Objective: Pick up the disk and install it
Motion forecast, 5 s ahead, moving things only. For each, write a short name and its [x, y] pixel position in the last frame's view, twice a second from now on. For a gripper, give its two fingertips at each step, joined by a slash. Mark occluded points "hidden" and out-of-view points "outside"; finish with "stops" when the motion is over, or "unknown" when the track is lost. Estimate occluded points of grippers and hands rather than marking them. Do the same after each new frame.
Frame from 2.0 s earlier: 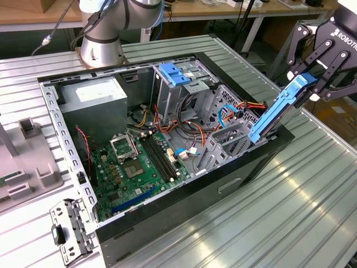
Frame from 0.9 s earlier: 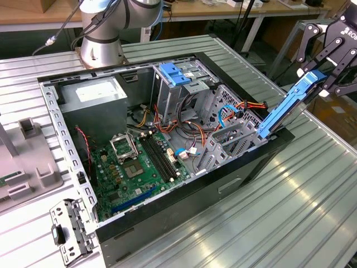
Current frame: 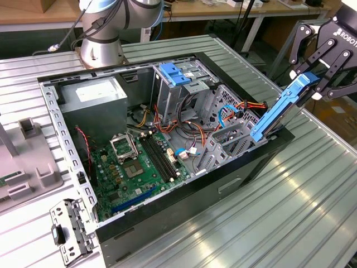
hard disk in blue caddy: [284, 108] [284, 108] [283, 109] [282, 109] [281, 109] [281, 110] [280, 111] stops
gripper: [290, 91]/[301, 102] [289, 91]/[301, 102] [288, 92]/[300, 103] [287, 92]/[299, 103] [286, 93]/[298, 104] [285, 93]/[297, 104] [285, 94]/[296, 105] stops

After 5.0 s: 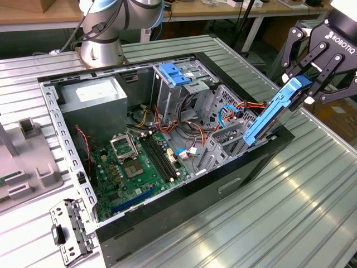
hard disk in blue caddy: [278, 112] [277, 112] [276, 112] [276, 113] [270, 112] [265, 111] [259, 109] [254, 108] [250, 109] [247, 110] [244, 111]
gripper: [282, 95]/[294, 106] [282, 95]/[293, 106] [281, 95]/[293, 107] [280, 96]/[292, 107] [274, 95]/[286, 107] [270, 94]/[281, 105] [263, 93]/[274, 104] [257, 92]/[268, 103] [253, 92]/[264, 103] [250, 93]/[260, 104] [247, 95]/[257, 106]

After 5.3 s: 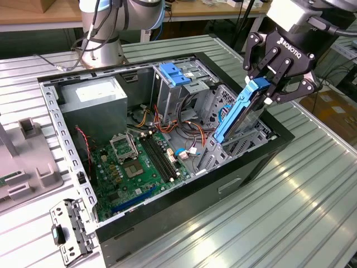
hard disk in blue caddy: [243, 112] [241, 114] [240, 116] [239, 118] [238, 120] [237, 122] [236, 124] [234, 127] [232, 131] [229, 137] [226, 144]
gripper: [247, 96]/[257, 107] [246, 98]/[256, 109] [244, 100]/[254, 111] [243, 102]/[253, 113] [243, 104]/[252, 114] [242, 105]/[251, 116] [241, 106]/[250, 117] [241, 106]/[250, 117] [241, 106]/[251, 117] [239, 104]/[253, 119] [241, 107]/[250, 117]

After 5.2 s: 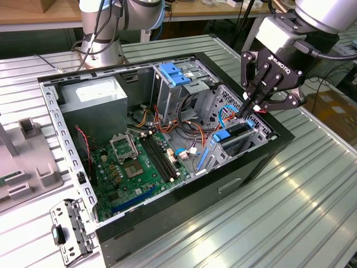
gripper: [243, 109]/[248, 114] [245, 112]/[246, 112] [245, 112]/[246, 112] [245, 112]/[246, 112] [246, 110]/[246, 111] [247, 108]/[247, 108] [247, 106]/[248, 106] [248, 104]/[248, 104] [249, 100]/[249, 101] [249, 98]/[249, 98] [249, 97]/[250, 97]

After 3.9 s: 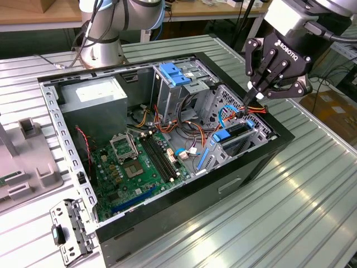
gripper: [249, 101]/[249, 101] [249, 99]/[249, 99] [249, 97]/[250, 97] [250, 96]/[250, 96] [250, 95]/[250, 96] [252, 96]/[252, 96] [255, 97]/[255, 98] [257, 97]/[257, 98] [260, 97]/[260, 97] [265, 96]/[265, 96] [268, 95]/[268, 95]

